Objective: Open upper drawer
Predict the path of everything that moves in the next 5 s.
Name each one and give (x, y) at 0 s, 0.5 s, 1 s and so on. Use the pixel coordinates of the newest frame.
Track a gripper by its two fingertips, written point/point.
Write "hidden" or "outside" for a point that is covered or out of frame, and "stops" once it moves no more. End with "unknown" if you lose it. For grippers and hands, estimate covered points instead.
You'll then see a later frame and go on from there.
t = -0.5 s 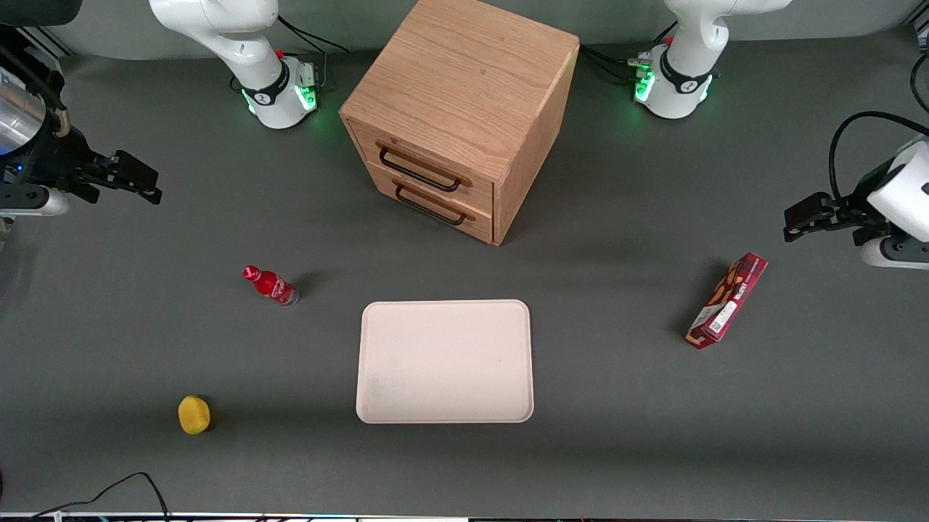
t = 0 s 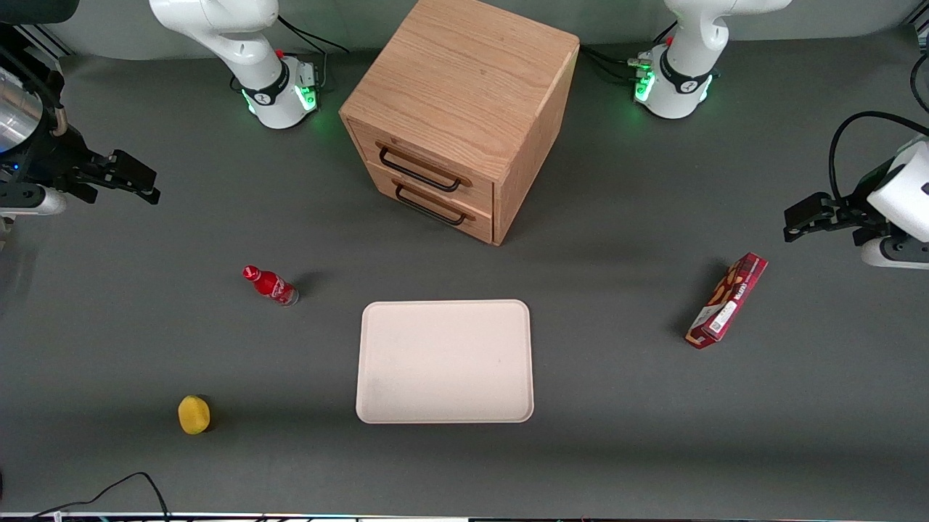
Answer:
wooden upper drawer with black handle: (451, 116) (451, 116) (451, 116) (451, 116) (451, 116) (451, 116) (449, 119) (438, 140) (426, 160) (414, 181) (401, 204)
gripper: (98, 199)/(156, 200) (152, 187)/(209, 170) (266, 170)/(308, 131) (343, 192)/(370, 148) (382, 213)/(406, 174) (399, 207)/(422, 170) (403, 208)/(426, 171) (398, 218)/(421, 181) (380, 253)/(406, 218) (354, 283)/(383, 247) (327, 308)/(357, 270)

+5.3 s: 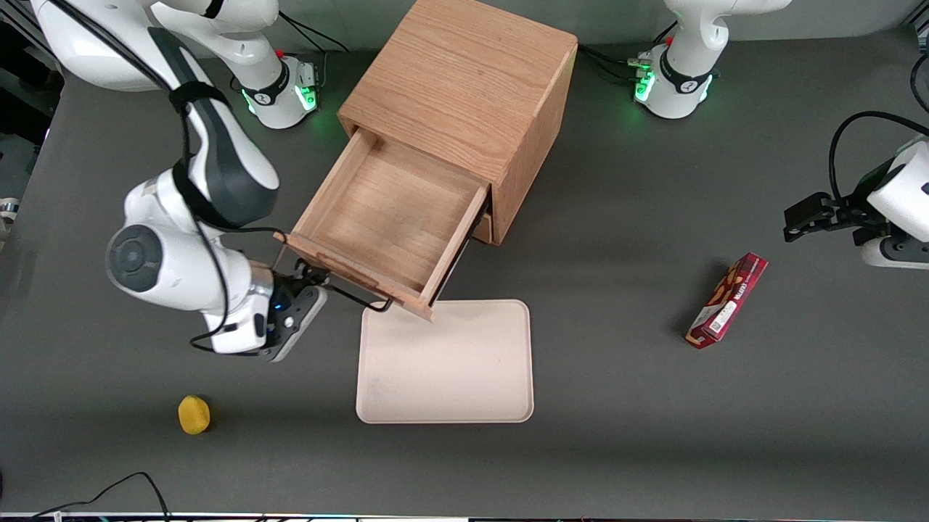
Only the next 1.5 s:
gripper: (301, 329)/(330, 289) (271, 332)/(305, 289) (208, 240)/(267, 222) (115, 204)/(173, 205)

